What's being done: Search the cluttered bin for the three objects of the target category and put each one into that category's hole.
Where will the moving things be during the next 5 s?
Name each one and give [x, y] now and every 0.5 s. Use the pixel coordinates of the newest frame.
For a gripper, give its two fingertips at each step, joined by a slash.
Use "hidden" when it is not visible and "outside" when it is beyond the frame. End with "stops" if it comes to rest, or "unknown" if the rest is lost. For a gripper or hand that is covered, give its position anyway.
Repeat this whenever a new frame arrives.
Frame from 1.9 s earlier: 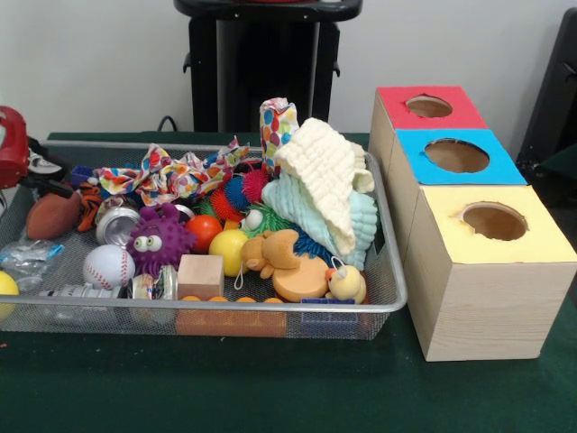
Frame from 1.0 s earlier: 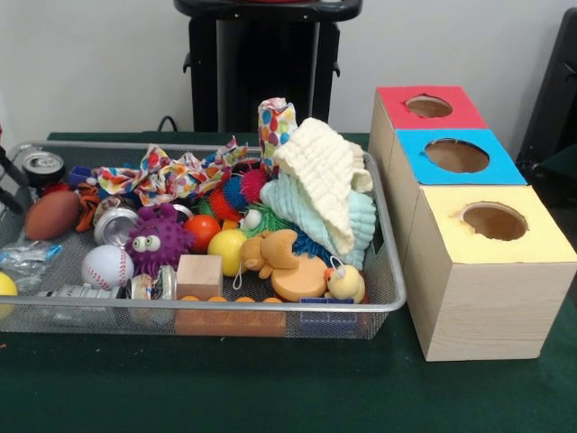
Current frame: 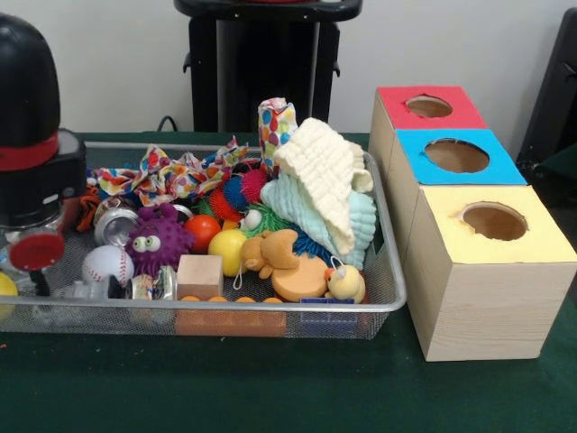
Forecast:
white baseball: [108, 268] [89, 259] [82, 254] [86, 253] [91, 253] [95, 253] [83, 250] [91, 254] stops
yellow tennis ball: [0, 295] [0, 296] [0, 296] [0, 296] [2, 298] [2, 298] [2, 298] [2, 298] [2, 299] [6, 297] [22, 298]
silver metal part: [79, 299] [63, 289] [58, 282] [67, 278] [79, 283] [85, 283] [68, 269] [95, 283] [103, 288] stops
robot gripper: [44, 295]/[41, 272] [28, 297]/[28, 276] [22, 298]/[25, 278] [27, 297]/[31, 276] [41, 290]/[40, 268] [53, 284]/[51, 263] [37, 291]/[38, 269] [32, 295]/[31, 272] [32, 296]/[28, 275] [25, 294]/[23, 275] [10, 294]/[14, 274]

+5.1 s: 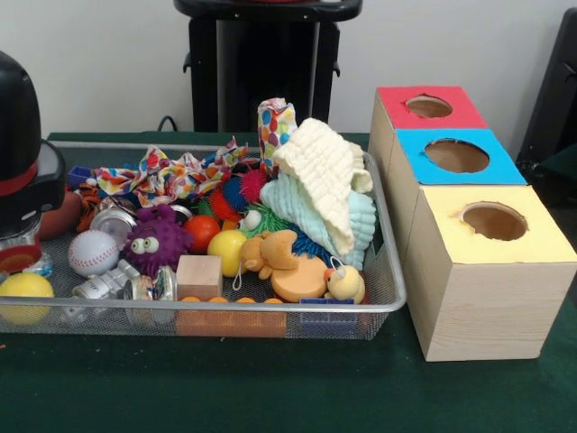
crushed clear plastic bottle: [18, 266] [18, 263] [23, 254] [43, 251] [63, 248] [68, 246] [78, 243] [81, 246] [54, 248] [53, 249] [46, 257]
white baseball: [93, 253] [94, 253] [96, 253] [96, 253] [105, 252] [111, 251] [121, 249] [130, 250] [101, 254] stops
purple spiky monster toy: [158, 242] [158, 242] [158, 242] [158, 242] [162, 241] [165, 240] [171, 238] [176, 240] [166, 243] stops
crushed silver can: [114, 225] [114, 225] [114, 225] [114, 225] [118, 223] [122, 222] [133, 216] [147, 206] [160, 197] [144, 202] [142, 203]
crumpled polka-dot paper: [170, 174] [170, 174] [170, 174] [170, 174] [171, 174] [171, 173] [176, 170] [184, 165] [188, 165] [179, 167] [171, 167]
robot gripper: [7, 294]/[13, 274] [3, 292]/[9, 273] [19, 276]/[20, 255] [53, 261]/[52, 240] [82, 253]/[82, 233] [91, 250]/[92, 230] [105, 243]/[105, 224] [116, 235]/[120, 217] [124, 235]/[129, 216] [101, 241]/[105, 221] [63, 247]/[66, 227]

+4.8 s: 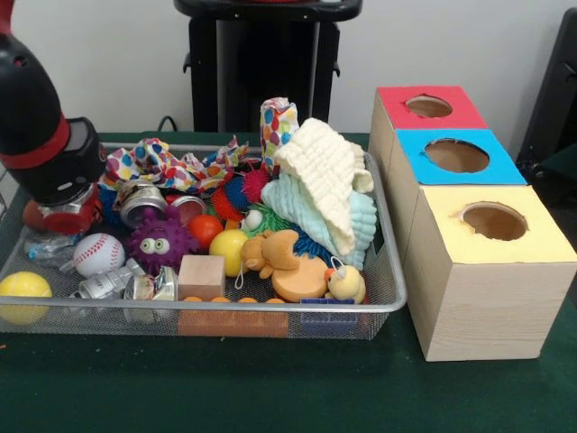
crushed clear plastic bottle: [53, 249] [35, 270] [33, 271] [33, 271] [37, 271] [38, 271] [38, 271] [39, 268] [42, 260] [45, 255] [58, 246]
yellow tennis ball: [23, 298] [23, 298] [23, 298] [23, 298] [32, 298] [35, 299] [35, 299] [36, 299] [37, 299] [39, 299] [61, 283]
robot gripper: [86, 244]/[91, 224] [28, 252]/[28, 232] [13, 254]/[17, 240] [14, 256]/[17, 241] outside outside outside [9, 293]/[4, 271] [14, 285]/[7, 262] [22, 280]/[15, 257] [48, 274]/[53, 245]

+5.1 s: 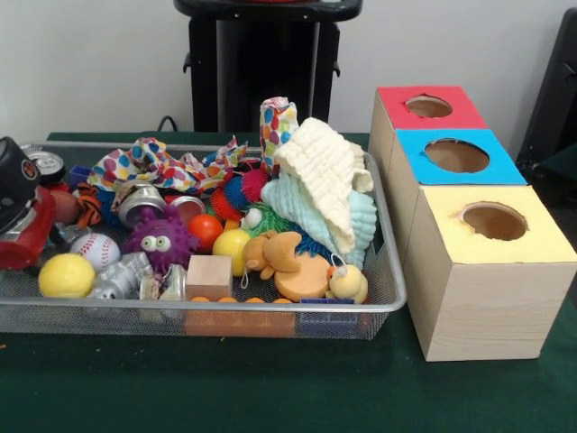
crushed clear plastic bottle: [61, 244] [52, 254] [51, 255] [48, 260] [48, 260] [46, 260] [38, 261] stops
white baseball: [96, 255] [120, 240] [129, 233] [118, 242] [117, 242] [116, 243] [111, 244] stops
yellow tennis ball: [67, 279] [70, 276] [38, 288] [36, 299] stops
silver metal part: [118, 282] [113, 285] [98, 286] stops
purple spiky monster toy: [161, 242] [172, 242] [175, 246] [171, 247] [171, 247] stops
crushed silver can: [140, 204] [148, 196] [147, 190] [140, 198] [140, 199] [139, 200] stops
tan teddy bear: [272, 253] [272, 254] [268, 257] [267, 259] [259, 274] [256, 281] stops
robot gripper: [54, 272]/[62, 243] [90, 260]/[96, 233] [113, 250]/[117, 222] [101, 258]/[106, 224] [98, 259]/[104, 224] [97, 261]/[100, 225] [76, 269]/[76, 233] [64, 272]/[64, 237] stops

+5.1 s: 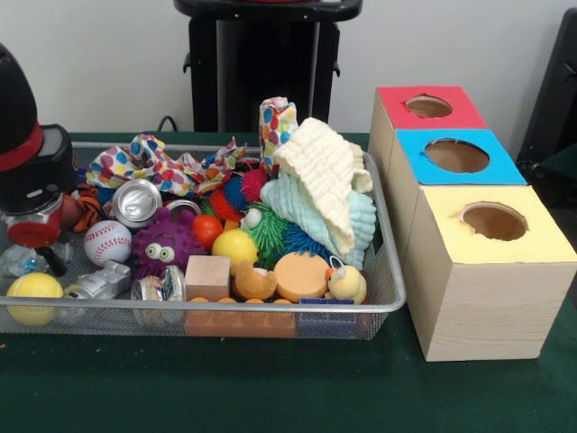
crushed clear plastic bottle: [34, 259] [34, 258] [34, 258] [34, 258] [34, 258] [33, 253] [2, 230] hidden hidden hidden hidden
robot gripper: [61, 274]/[66, 240] [60, 274]/[67, 241] [59, 274]/[67, 241] [59, 274]/[67, 241] [59, 274]/[67, 241] [56, 268]/[59, 250] [15, 232]/[20, 221] [0, 185]/[0, 176] [0, 156]/[0, 148] [6, 133]/[12, 125] [23, 119]/[34, 112]

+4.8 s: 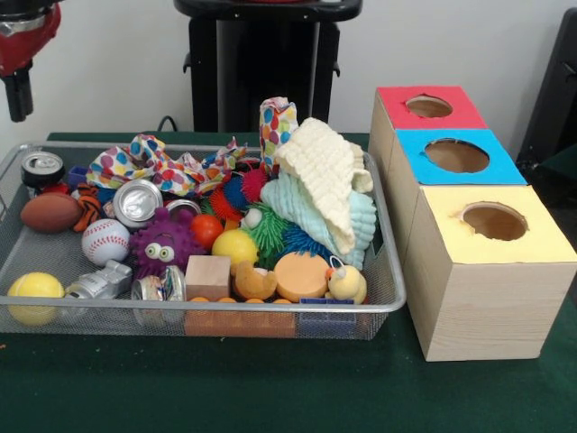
white baseball: [105, 242] [105, 242] [105, 242] [105, 242] [105, 242] [105, 242] [103, 243] [103, 244] [103, 244] [97, 246] [84, 252]
crushed silver can: [136, 202] [136, 202] [136, 202] [136, 202] [136, 202] [136, 202] [138, 208] [139, 209] [139, 209] [135, 213] [132, 216]
crumpled polka-dot paper: [167, 167] [167, 167] [167, 167] [167, 167] [167, 167] [167, 167] [180, 170] [184, 172] [187, 172] stops
robot gripper: [18, 121]/[28, 114] [31, 116]/[42, 110] [37, 119]/[50, 113] [57, 117]/[69, 111] [37, 133]/[50, 132] [40, 161]/[52, 160] [99, 195]/[110, 192] [113, 205]/[124, 201] [116, 204]/[127, 200] [111, 208]/[122, 204] [113, 207]/[123, 202]

